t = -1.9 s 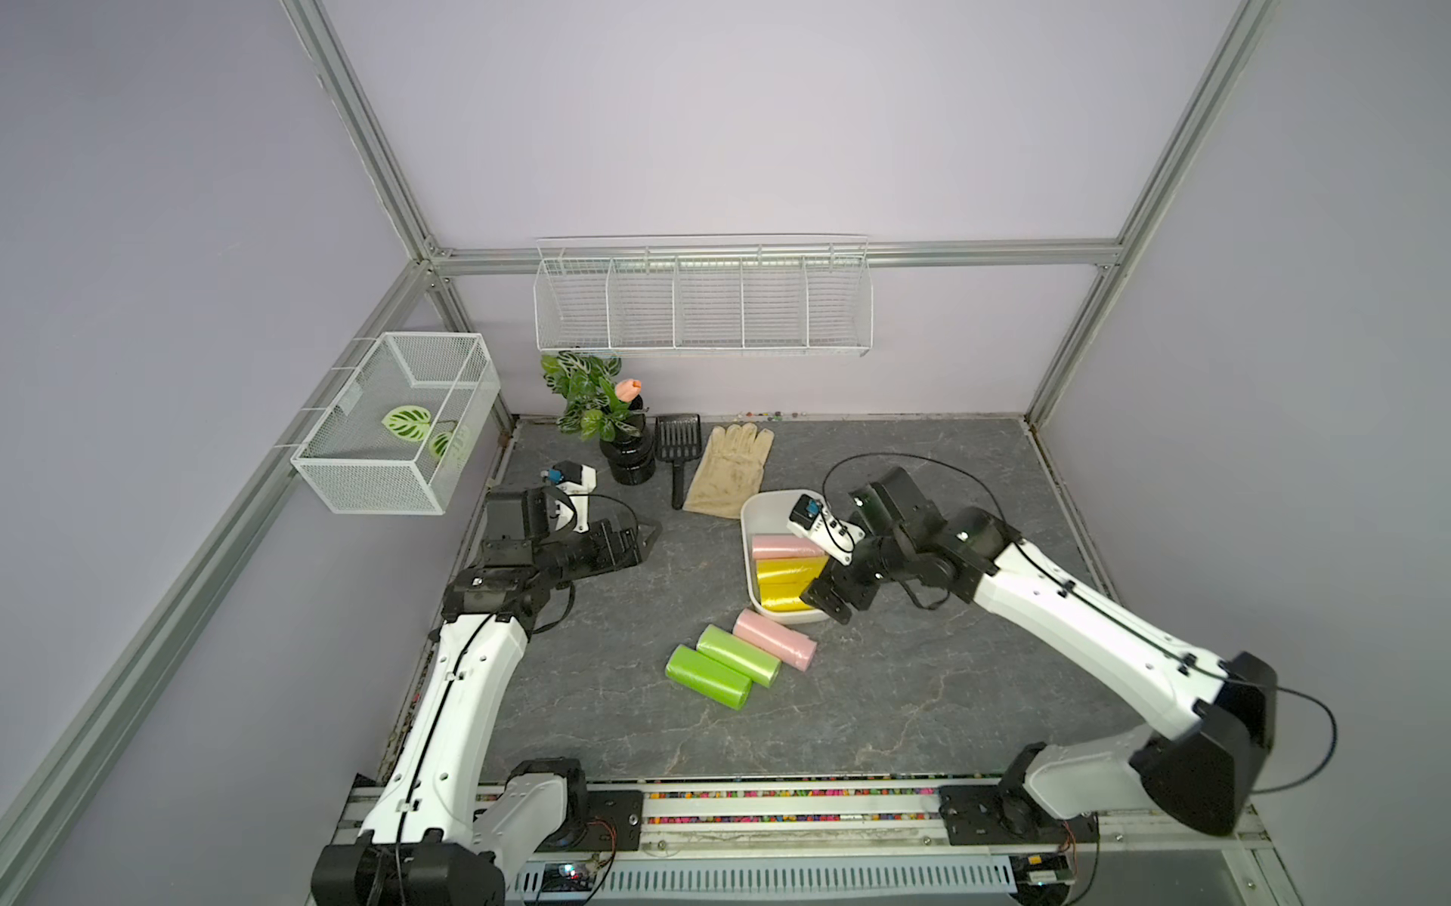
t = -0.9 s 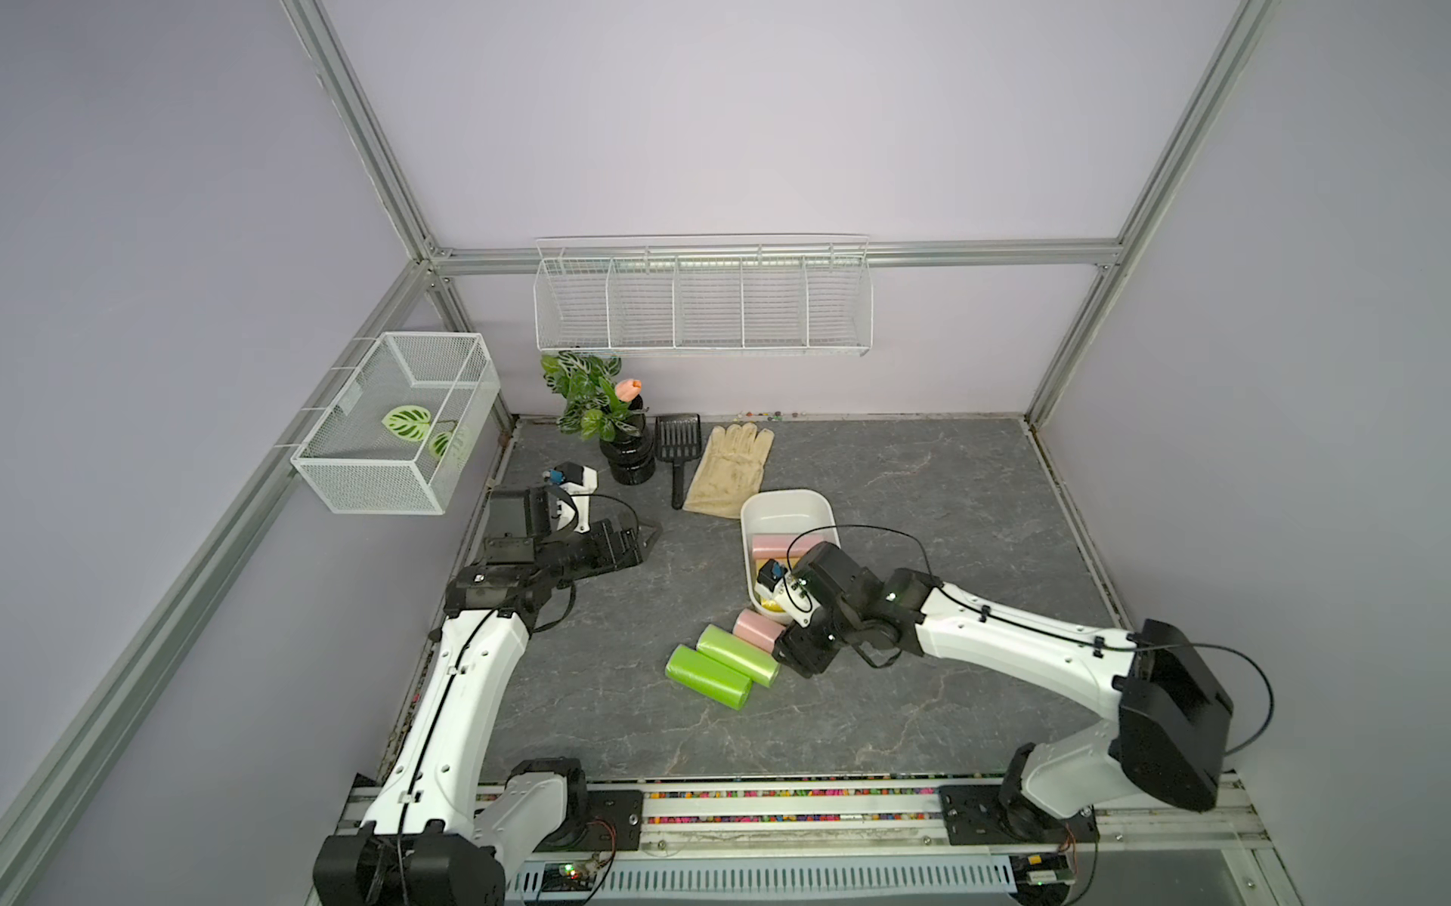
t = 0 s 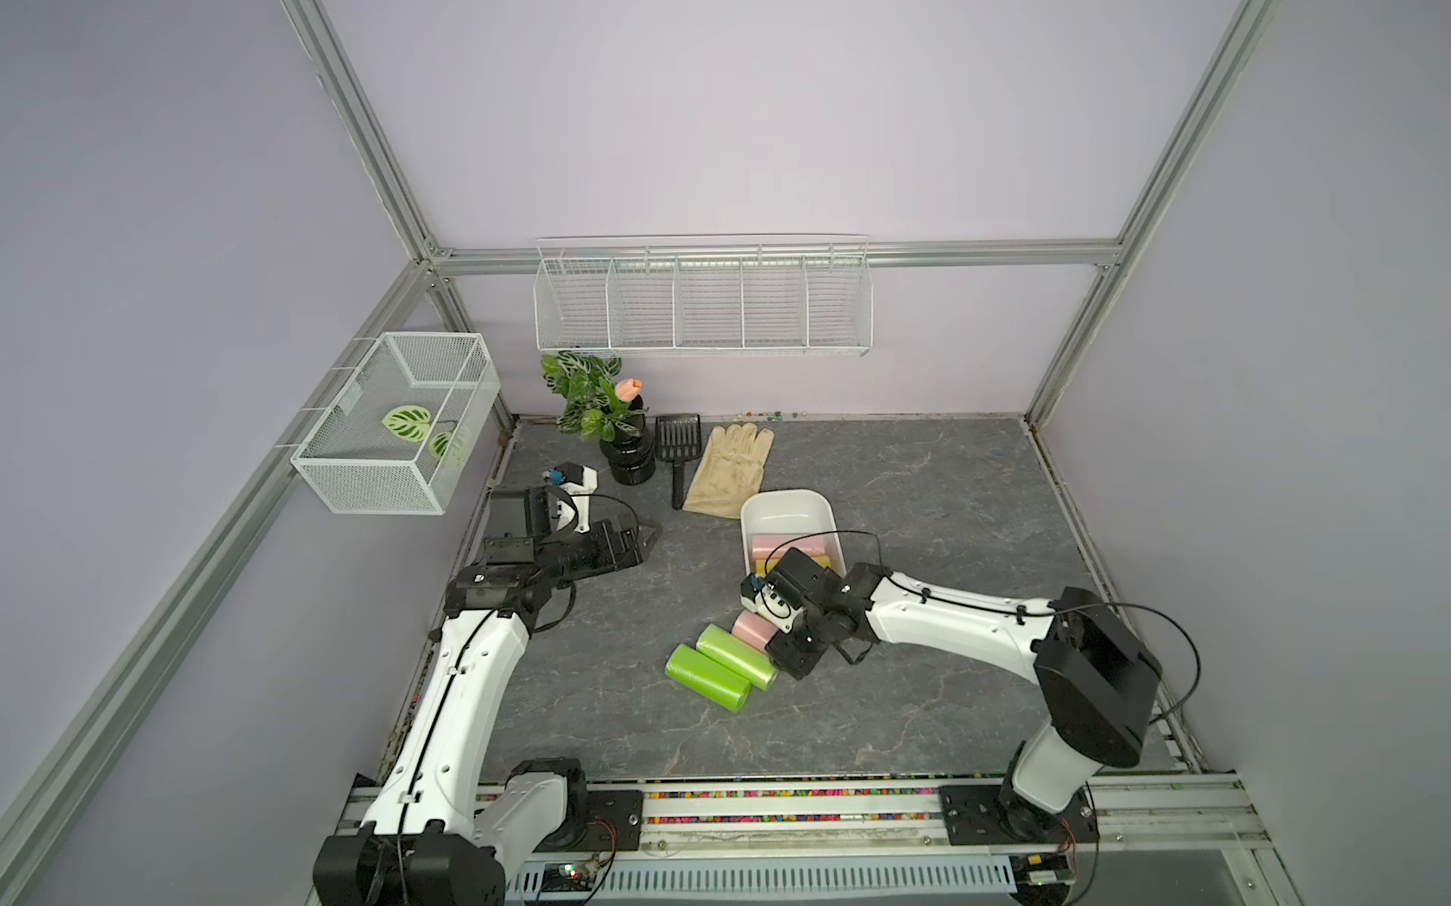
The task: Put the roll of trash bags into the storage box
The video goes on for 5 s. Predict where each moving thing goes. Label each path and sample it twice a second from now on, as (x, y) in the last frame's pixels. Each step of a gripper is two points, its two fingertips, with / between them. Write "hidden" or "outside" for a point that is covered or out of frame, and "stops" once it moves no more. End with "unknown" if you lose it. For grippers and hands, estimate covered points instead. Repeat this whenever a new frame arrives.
pink trash bag roll: (771, 641) (766, 646) (761, 651) (755, 659) (761, 632) (791, 614) (821, 587) (800, 550) (789, 535) stops
robot's right gripper: (774, 664)/(793, 639) (778, 661)/(796, 639) (765, 670)/(781, 649) (764, 680)/(778, 658) (768, 665)/(780, 641) (810, 614)/(823, 590) (834, 605)/(840, 580) (822, 562)/(823, 539) (805, 541)/(803, 521) (798, 527)/(795, 508) (797, 529)/(794, 510)

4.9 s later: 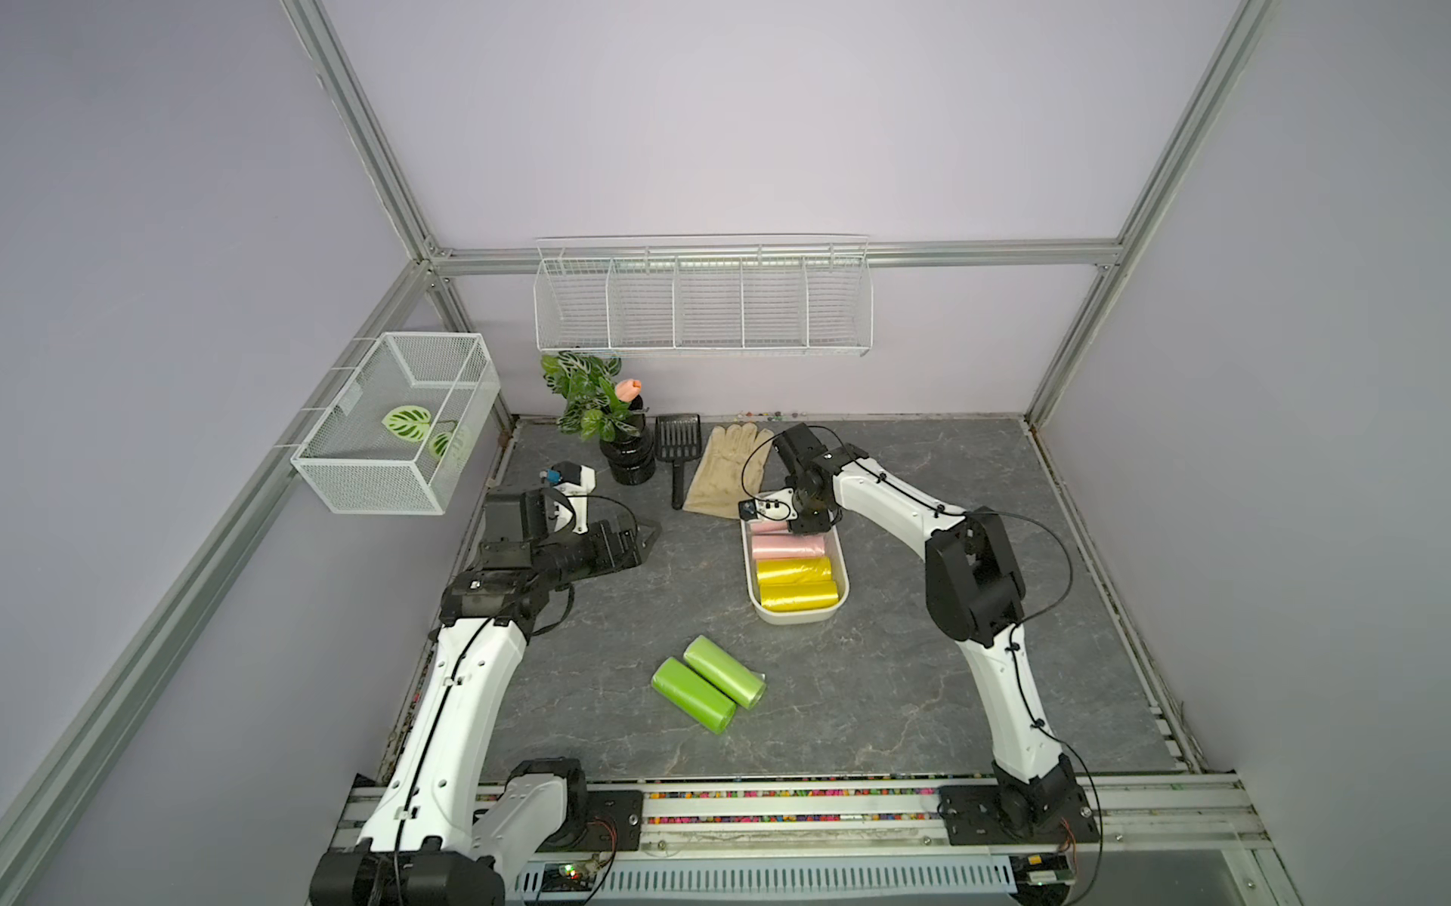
robot's right gripper: (797, 526)/(794, 508) (793, 534)/(790, 516) (789, 536)/(786, 505) (807, 520)/(810, 485) (821, 498)/(856, 446) (824, 500)/(869, 467) (785, 560)/(827, 521) (713, 631)/(746, 590) (709, 655)/(739, 621) (716, 688)/(743, 656) (722, 693)/(743, 667)

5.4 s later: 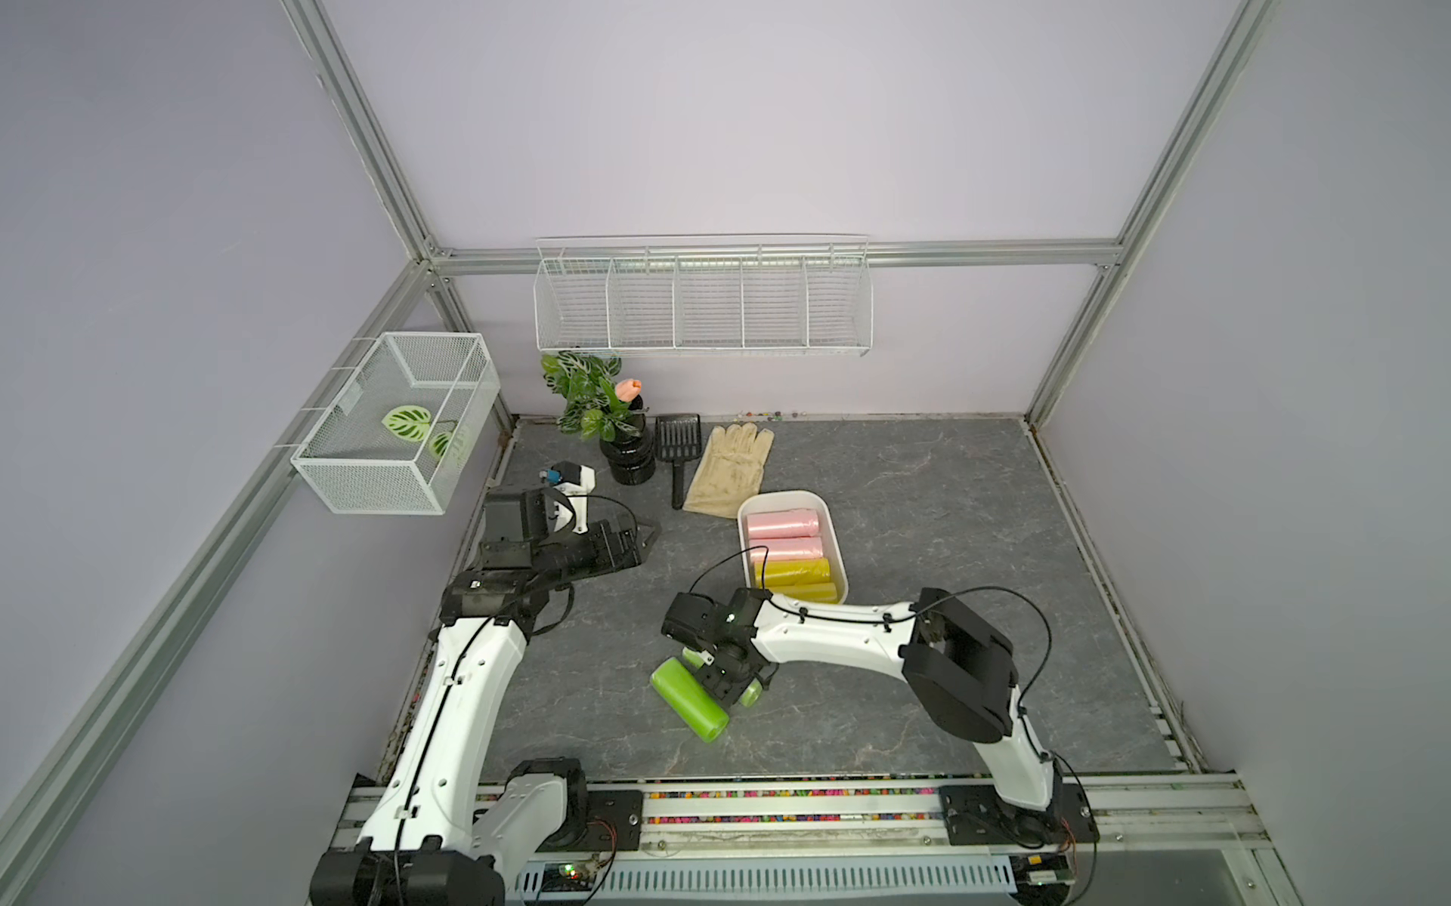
light green trash bag roll: (721, 675) (728, 666) (740, 642) (756, 618) (799, 611) (805, 599) (795, 581) stops
robot's right gripper: (723, 688)/(736, 670) (732, 680)/(744, 660) (736, 675)/(746, 654) (766, 626)/(775, 603) (835, 624)/(833, 599) (808, 603)/(805, 582) (810, 591)/(806, 573) (807, 591)/(802, 573) (802, 593)/(799, 575) (807, 593)/(803, 570) (807, 596)/(801, 546)

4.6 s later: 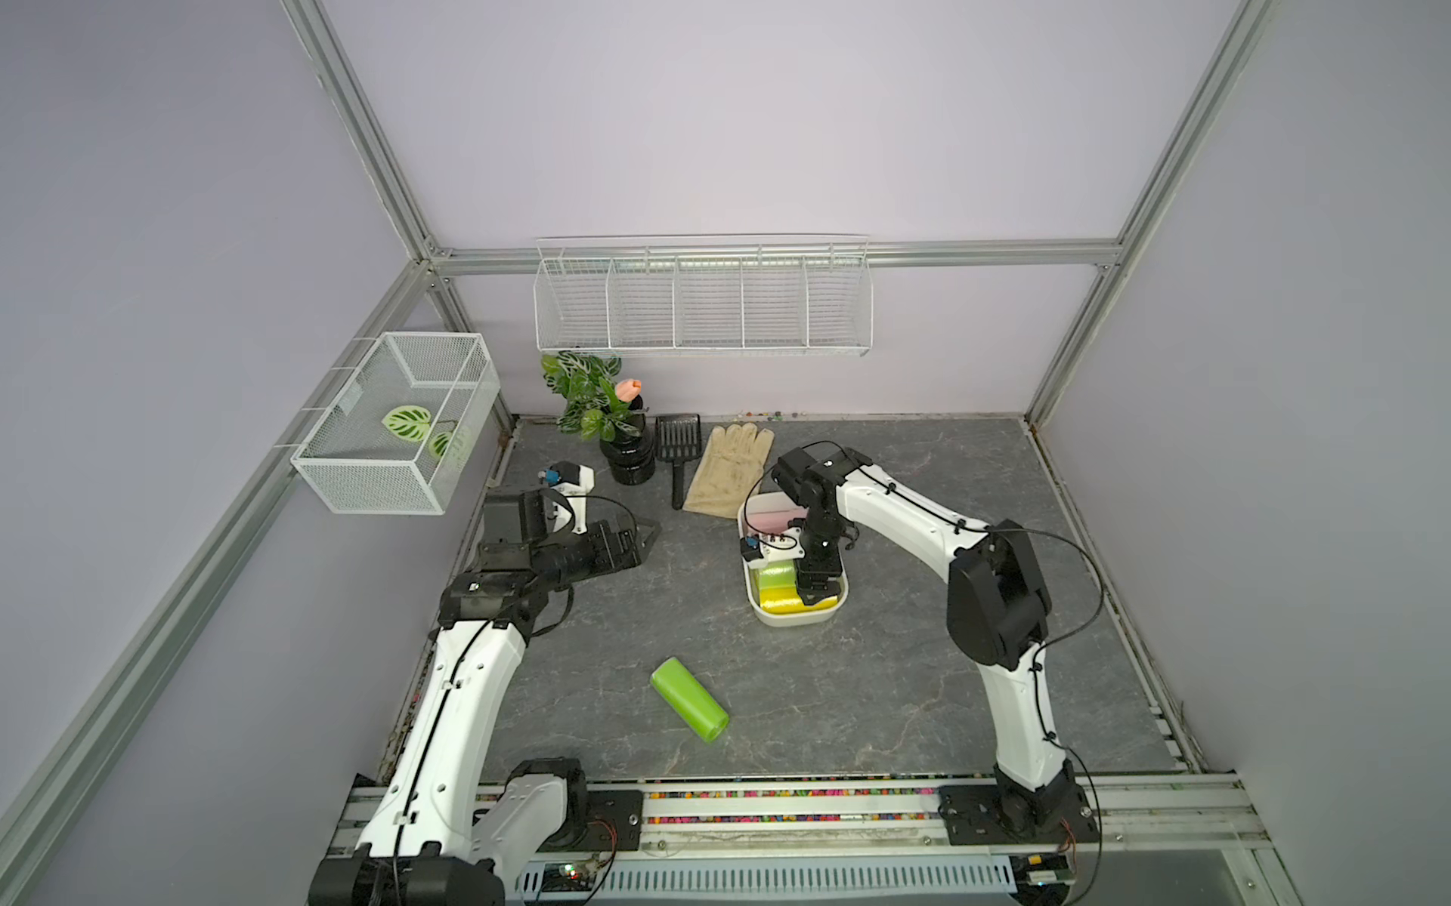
bright green trash bag roll: (689, 700) (689, 700) (689, 700) (689, 700) (689, 700) (689, 700) (688, 701) (687, 702) hidden hidden (798, 559)
robot's left gripper: (611, 539)/(659, 527) (611, 539)/(659, 527) (609, 539)/(657, 527) (590, 534)/(642, 522) (574, 540)/(628, 520) stops
robot's right gripper: (810, 603)/(802, 557) (802, 587)/(800, 535) (774, 565)/(807, 512) (746, 580)/(792, 544) (669, 659)/(714, 622) (671, 697)/(709, 658) (680, 721)/(710, 683) (684, 716)/(702, 692) (701, 694)/(716, 668) (756, 627)/(770, 600) (806, 569)/(812, 540)

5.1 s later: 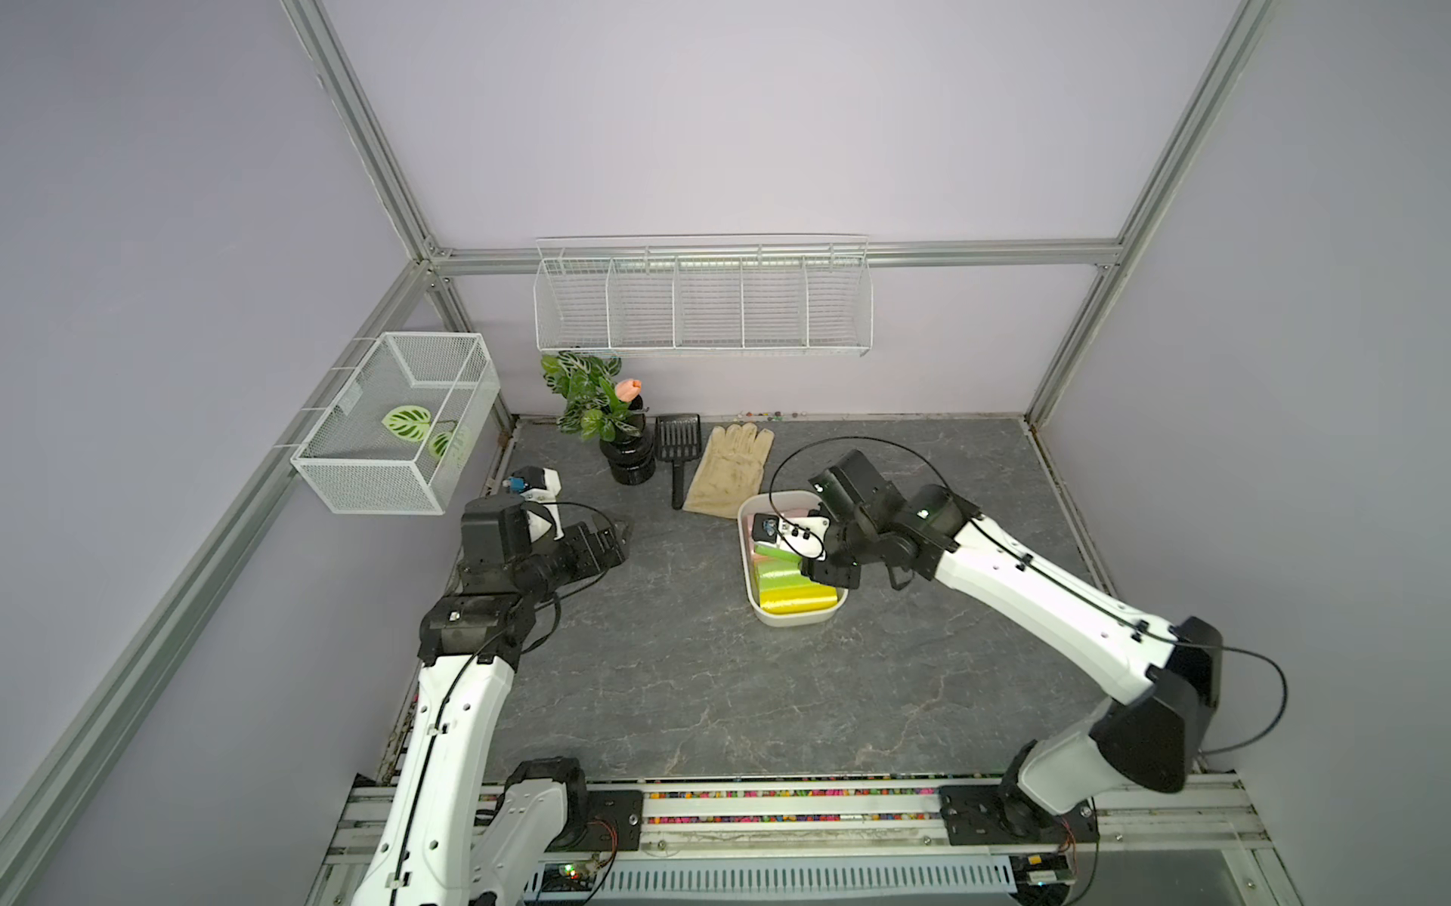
bright green trash bag roll: (798, 559) (807, 516) (803, 519) (798, 528) (793, 537) (789, 546) stops
robot's left gripper: (578, 540)/(630, 521) (579, 539)/(631, 520) (579, 539)/(631, 520) (579, 539)/(631, 520) (579, 539)/(631, 520) (579, 539)/(631, 520) (579, 539)/(631, 520) (561, 534)/(617, 514) (533, 531)/(588, 502) (519, 558)/(571, 531) (532, 549)/(587, 531)
robot's right gripper: (803, 566)/(806, 537) (813, 533)/(814, 508) (807, 535)/(806, 513) (794, 554)/(791, 533) (794, 556)/(792, 535) (793, 563)/(790, 522) (794, 554)/(790, 505) (834, 529)/(858, 472) (951, 530)/(1020, 530) (981, 562)/(1040, 580) (954, 532)/(1011, 542)

